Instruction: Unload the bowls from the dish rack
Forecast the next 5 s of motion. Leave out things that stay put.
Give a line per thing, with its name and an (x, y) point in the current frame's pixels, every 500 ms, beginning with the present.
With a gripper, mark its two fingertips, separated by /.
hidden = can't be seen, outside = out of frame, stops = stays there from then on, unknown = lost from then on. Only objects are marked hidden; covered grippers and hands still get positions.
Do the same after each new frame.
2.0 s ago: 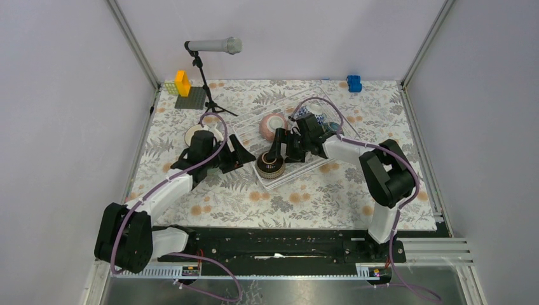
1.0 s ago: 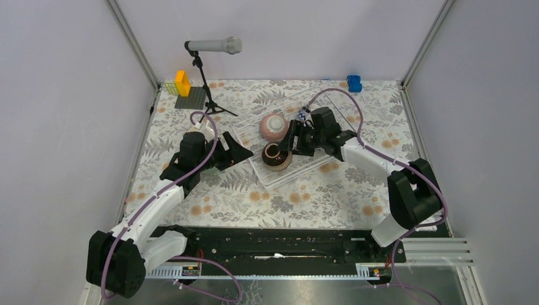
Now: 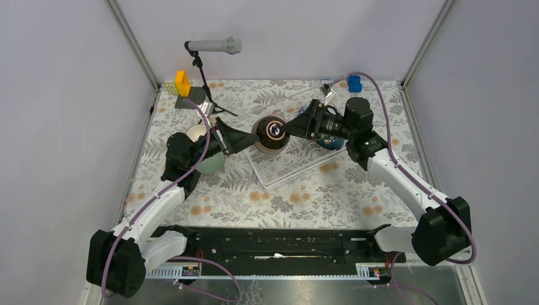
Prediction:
dark brown bowl: (270, 135) (268, 135) (268, 136) (269, 138) (247, 138) (211, 139) (210, 144) (207, 160) stops
robot's left gripper: (258, 138)/(259, 135) (259, 137)/(258, 136) (262, 135)/(261, 134) (268, 133)/(268, 133) (252, 131)/(252, 131) (214, 133)/(214, 133) (215, 144)/(215, 144) (219, 155)/(220, 155) (216, 154)/(228, 152) (217, 154)/(228, 151) (230, 144)/(246, 141)
robot's right gripper: (281, 127)/(287, 130) (279, 127)/(282, 130) (279, 125)/(282, 129) (277, 126)/(281, 132) (283, 131)/(296, 136) (288, 133)/(304, 136) stops

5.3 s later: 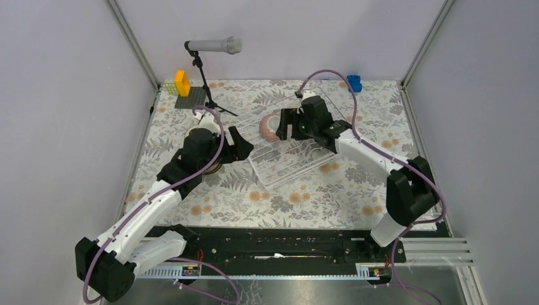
pink bowl with speckled interior: (274, 127) (274, 127) (274, 127) (274, 127) (275, 133) (278, 148) (280, 155) (273, 157) (279, 143) (272, 138) (270, 137)
robot's left gripper: (234, 148)/(252, 145) (228, 151)/(246, 148) (221, 150)/(239, 146) (221, 151)/(239, 147) (222, 152)/(240, 147) (228, 155)/(246, 150) (228, 155)/(246, 150) (230, 155)/(247, 150) (246, 146)/(260, 140) (258, 138)/(266, 131) (265, 133)/(267, 129)
robot's right gripper: (277, 133)/(296, 132) (264, 120)/(285, 117) (267, 125)/(283, 123) (270, 124)/(282, 122) (270, 124)/(283, 122) (275, 142)/(287, 140) (276, 153)/(288, 150) (271, 150)/(283, 148) (282, 135)/(291, 139) (279, 129)/(284, 133) (278, 129)/(282, 133)

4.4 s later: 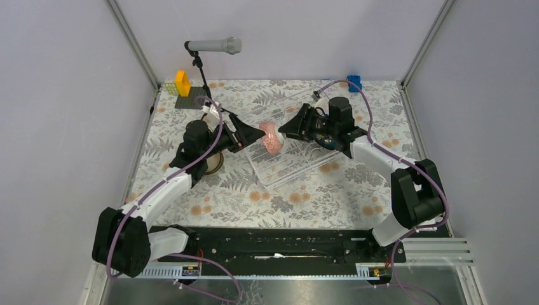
pink bowl with speckled interior: (272, 138) (270, 137) (270, 135) (261, 145) (223, 150) (206, 155) (222, 162) (250, 168) (266, 180) (273, 179) hidden
robot's left gripper: (256, 138)/(264, 132) (265, 133)/(268, 130) (267, 130)/(267, 130) (261, 140)/(261, 140) (232, 145)/(232, 145) (211, 152)/(211, 152) (233, 157)/(233, 157) (258, 174)/(258, 174) (270, 194)/(270, 194) (274, 194)/(274, 194) (274, 182)/(282, 194)
robot's right gripper: (279, 130)/(285, 134) (278, 129)/(282, 133) (277, 128)/(281, 133) (280, 129)/(290, 135) (287, 132)/(302, 136) (290, 135)/(305, 138) (293, 140)/(309, 141) (278, 143)/(292, 139) (270, 156)/(282, 149) (268, 168)/(277, 162) (277, 162)/(277, 162)

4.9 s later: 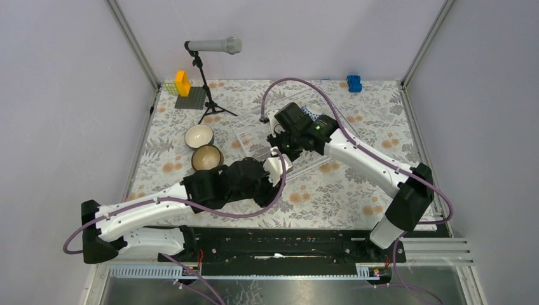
pink bowl with speckled interior: hidden hidden (350, 144) (360, 164) (353, 172) stops
robot's left gripper: (275, 184)/(281, 194) (252, 161)/(275, 177) (236, 156)/(261, 157) (238, 164)/(261, 161) (240, 166)/(263, 162) (242, 167)/(264, 163) (241, 166)/(264, 164) (238, 163)/(261, 158) stops
robot's right gripper: (276, 163)/(276, 163) (303, 140)/(303, 140) (374, 146)/(374, 146) (379, 176)/(379, 176) (366, 172)/(374, 182) (367, 153)/(383, 167) (340, 131)/(362, 138) (311, 124)/(332, 115) (303, 124)/(319, 108) stops

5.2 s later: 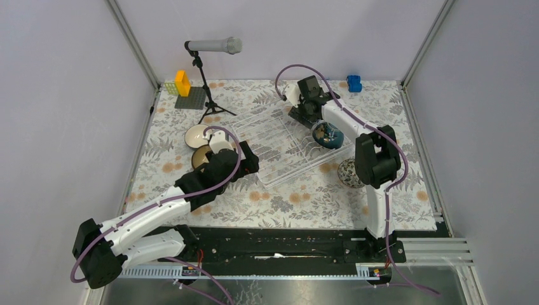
blue zigzag bowl with red interior: hidden (312, 106) (311, 105) (310, 104) (309, 103) hidden (313, 95) (326, 125) (334, 157) (339, 172) (355, 162)
robot's right gripper: (308, 123)/(317, 108) (313, 107)/(321, 98) (313, 103)/(322, 94) (317, 100)/(321, 96) (322, 95)/(322, 95) (333, 78)/(333, 78) (331, 96)/(331, 96) (346, 136)/(346, 136) (349, 166)/(349, 166) (352, 183)/(352, 183) (364, 175)/(364, 175)

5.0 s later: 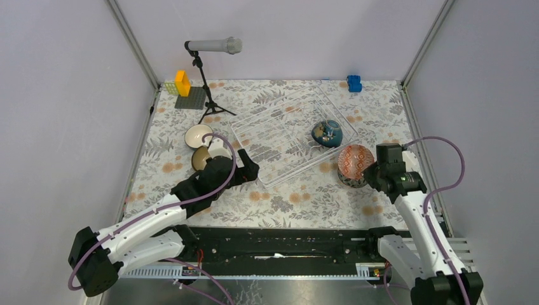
robot's left gripper: (236, 171)/(257, 165) (234, 171)/(255, 166) (234, 171)/(255, 166) (235, 171)/(256, 166) (237, 171)/(258, 166) (240, 172)/(257, 169) (250, 161)/(252, 161) (244, 153)/(246, 153) stops
robot's right gripper: (364, 175)/(364, 175) (359, 180)/(359, 180) (356, 171)/(367, 190) (355, 144)/(373, 158) (327, 136)/(348, 141) (314, 131)/(338, 126) (318, 138)/(337, 122) (319, 146)/(333, 127) (318, 142)/(330, 123) (317, 140)/(330, 121) (322, 137)/(335, 122)

